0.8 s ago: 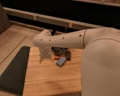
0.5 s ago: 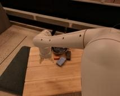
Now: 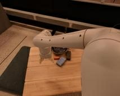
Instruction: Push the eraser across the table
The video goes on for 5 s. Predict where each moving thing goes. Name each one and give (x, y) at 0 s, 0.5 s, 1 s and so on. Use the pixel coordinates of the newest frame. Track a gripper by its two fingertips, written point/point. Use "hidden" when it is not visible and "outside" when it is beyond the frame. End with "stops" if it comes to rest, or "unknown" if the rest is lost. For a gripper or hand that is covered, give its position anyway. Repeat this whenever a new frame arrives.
robot's right gripper: (42, 63)/(54, 62) (42, 63)/(54, 62) (42, 63)/(54, 62) (41, 62)/(53, 60) (42, 55)/(54, 53) (44, 56)/(54, 54) (59, 57)/(61, 56) (60, 57)/(61, 56) (71, 55)/(72, 55) (70, 53)/(71, 53) (68, 53)/(69, 53)

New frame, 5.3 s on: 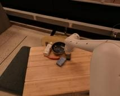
black rectangular eraser: (69, 55) (69, 55) (69, 55) (69, 55) (69, 56) (69, 56) (71, 56) stops
robot's right gripper: (67, 53)/(68, 53) (67, 55)/(68, 55) (67, 54)/(68, 54) (65, 55)/(65, 55) (65, 56)/(65, 56) (66, 57)/(67, 57) (74, 57)/(75, 57) (80, 55)/(81, 55) (75, 54)/(76, 53) (76, 53)/(77, 53) (73, 53)/(74, 52)

